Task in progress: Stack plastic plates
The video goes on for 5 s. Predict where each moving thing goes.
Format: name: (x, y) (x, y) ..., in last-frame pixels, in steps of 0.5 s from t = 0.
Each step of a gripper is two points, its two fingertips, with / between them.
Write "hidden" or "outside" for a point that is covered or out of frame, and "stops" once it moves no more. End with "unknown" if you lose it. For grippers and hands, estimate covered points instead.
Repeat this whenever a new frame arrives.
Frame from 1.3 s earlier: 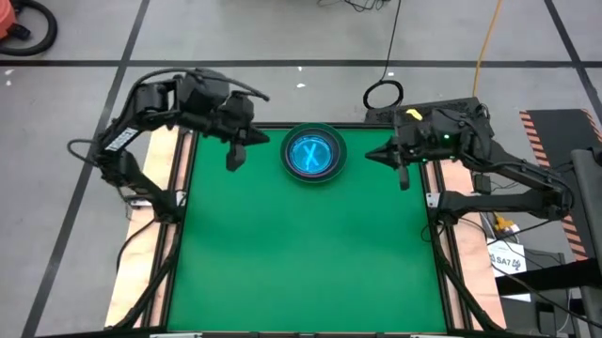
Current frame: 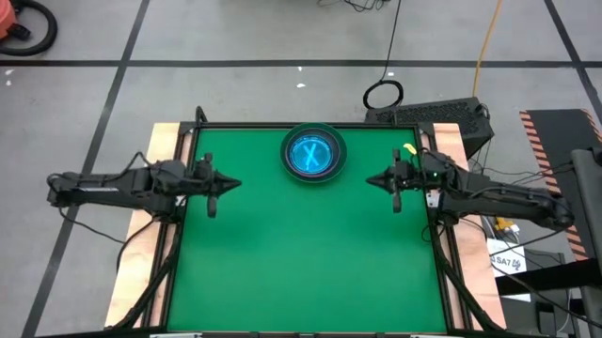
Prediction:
robot's left gripper: (242, 182)/(242, 183) (237, 189)/(237, 189) (230, 191)/(230, 191) (236, 195)/(236, 195) (236, 195)/(236, 195) (236, 195)/(236, 195) (236, 195)/(236, 195) (235, 202)/(235, 202) (236, 199)/(236, 199) stops
robot's right gripper: (367, 178)/(367, 178) (366, 186)/(366, 186) (368, 191)/(368, 191) (371, 194)/(371, 194) (377, 187)/(377, 187) (376, 195)/(376, 195) stops

